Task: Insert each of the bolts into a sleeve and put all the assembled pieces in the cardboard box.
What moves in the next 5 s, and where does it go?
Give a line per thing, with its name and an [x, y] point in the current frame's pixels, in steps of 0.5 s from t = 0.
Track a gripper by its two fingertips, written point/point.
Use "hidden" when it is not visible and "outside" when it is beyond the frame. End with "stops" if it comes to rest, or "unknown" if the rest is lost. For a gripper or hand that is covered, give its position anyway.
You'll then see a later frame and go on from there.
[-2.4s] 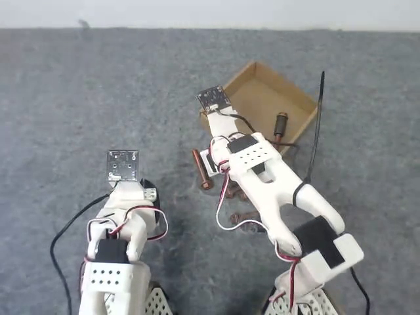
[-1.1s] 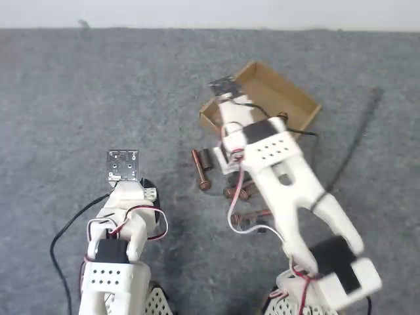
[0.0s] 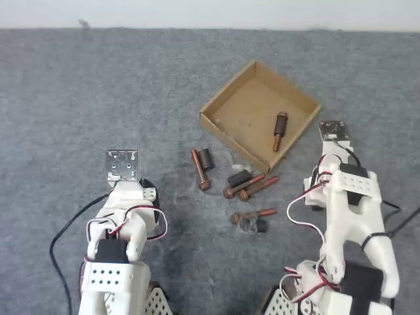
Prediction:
black sleeve: [318, 201] [320, 208] [320, 211] [320, 212] [318, 212] [312, 211] stops
left gripper: [138, 182]/[144, 180] [137, 182]/[143, 180] [138, 184]/[144, 183] [139, 186]/[146, 185] [140, 186]/[147, 186] [140, 186]/[147, 186] [140, 188]/[147, 188] [140, 189]/[148, 189] [140, 182]/[148, 181] [154, 176]/[164, 178] [172, 172]/[184, 176]
right gripper: [312, 200]/[324, 199] [314, 206]/[325, 205] [314, 210]/[325, 209] [314, 211]/[325, 209] [312, 212]/[324, 209] [306, 211]/[318, 207] stops

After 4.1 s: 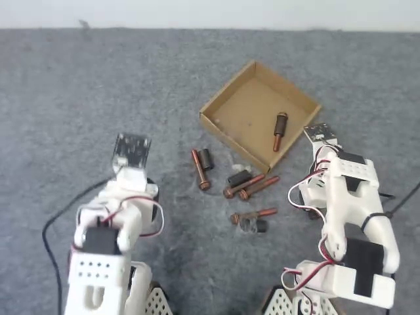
copper bolt: [200, 170] [200, 170] [200, 170] [200, 170] [201, 168] [203, 167] [191, 169] [190, 172] [189, 174] [188, 174] [184, 174]
black sleeve: [206, 159] hidden hidden hidden hidden hidden [218, 157] stops
left gripper: [140, 180]/[148, 179] [158, 175]/[168, 177] [175, 171]/[188, 175] [193, 167]/[207, 173] [194, 161]/[208, 165] [195, 160]/[213, 162] [184, 161]/[198, 165] [180, 164]/[194, 169] [180, 175]/[198, 176] [180, 169]/[197, 171] [179, 170]/[193, 178]

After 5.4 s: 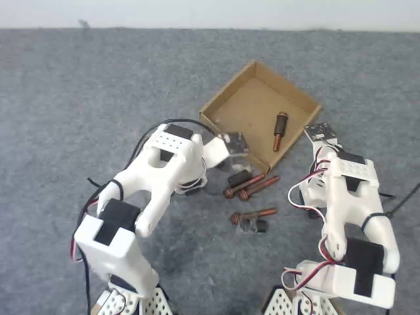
copper bolt: hidden hidden [184, 182] [184, 182] [184, 178] [183, 170] [184, 163] [184, 163] [183, 163] [177, 167] [169, 169]
left gripper: [180, 171]/[188, 188] [183, 171]/[195, 184] [181, 177]/[197, 185] [174, 188]/[191, 190] [167, 181]/[183, 178] [165, 170]/[181, 165] [171, 158]/[187, 152] [174, 160]/[188, 153] [174, 162]/[186, 156] [170, 161]/[180, 158] [165, 162]/[174, 161]

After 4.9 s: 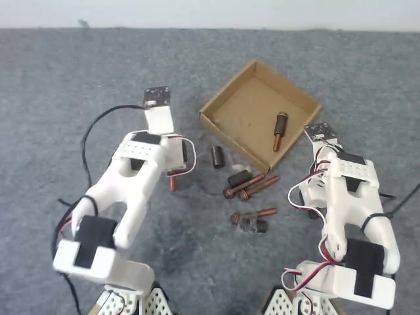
copper bolt: [172, 170] [159, 165] [148, 167] [148, 165] [148, 165] [148, 165] [148, 165] [148, 165] [148, 165] [153, 143] [158, 120]
black sleeve: [314, 210] [314, 210] hidden hidden [306, 86] [254, 98] [226, 145] [228, 159] [215, 165] [212, 170] [210, 175]
left gripper: [167, 163]/[177, 161] [154, 159]/[163, 157] [143, 160]/[152, 157] [143, 159]/[152, 156] [143, 159]/[152, 156] [143, 159]/[152, 156] [143, 159]/[152, 156] [143, 159]/[152, 156] [143, 159]/[152, 156] [148, 139]/[157, 136] [153, 119]/[162, 116]
right gripper: [308, 210]/[320, 207] [308, 210]/[320, 207] [325, 164]/[337, 163] [317, 126]/[329, 124] [300, 88]/[312, 86] [248, 101]/[260, 98] [220, 148]/[232, 144] [222, 162]/[234, 157] [209, 169]/[221, 164] [206, 173]/[219, 169] [204, 178]/[216, 173]

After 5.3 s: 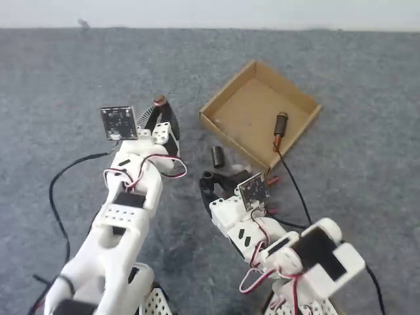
copper bolt: [161, 107] [177, 116] [187, 126] [195, 135] [199, 141] [198, 142] [198, 142] [198, 142] [199, 142] [199, 147] [199, 152]
left gripper: [156, 106]/[165, 104] [171, 116]/[181, 114] [182, 125]/[192, 124] [189, 134]/[199, 134] [193, 140]/[203, 141] [193, 141]/[203, 142] [192, 142]/[202, 142] [193, 142]/[203, 142] [194, 141]/[204, 140] [194, 147]/[204, 146] [194, 152]/[204, 153]

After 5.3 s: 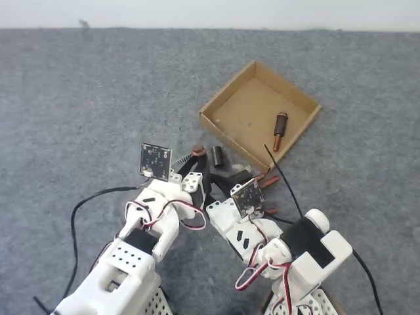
copper bolt: [199, 156] [199, 160] [200, 172] [210, 174] [210, 174] [210, 174] [210, 174] [210, 177] [220, 176] [224, 179] hidden
black sleeve: [204, 177] [206, 175] [202, 178] [209, 178] [209, 178] [209, 178] [209, 178] [210, 179] [220, 174] [222, 174] hidden
copper bolt: [259, 190] [259, 190] [259, 190] [259, 190] [259, 190] [259, 190] [259, 190] [259, 190] [261, 191] [260, 196] [258, 199]
left gripper: [194, 156]/[203, 156] [194, 161]/[205, 161] [192, 174]/[202, 175] [194, 182]/[198, 184] [169, 165]/[184, 167] [140, 175]/[144, 175] [138, 178]/[143, 177] [138, 180]/[143, 180] [140, 183]/[146, 182] [141, 188]/[147, 187] [142, 196]/[148, 195]
right gripper: [199, 181]/[211, 177] [201, 178]/[213, 173] [198, 181]/[210, 176] [203, 178]/[217, 172] [203, 178]/[217, 172] [203, 178]/[217, 172] [203, 178]/[216, 172] [203, 181]/[217, 176] [215, 182]/[226, 175] [227, 179]/[239, 173] [241, 175]/[253, 169]

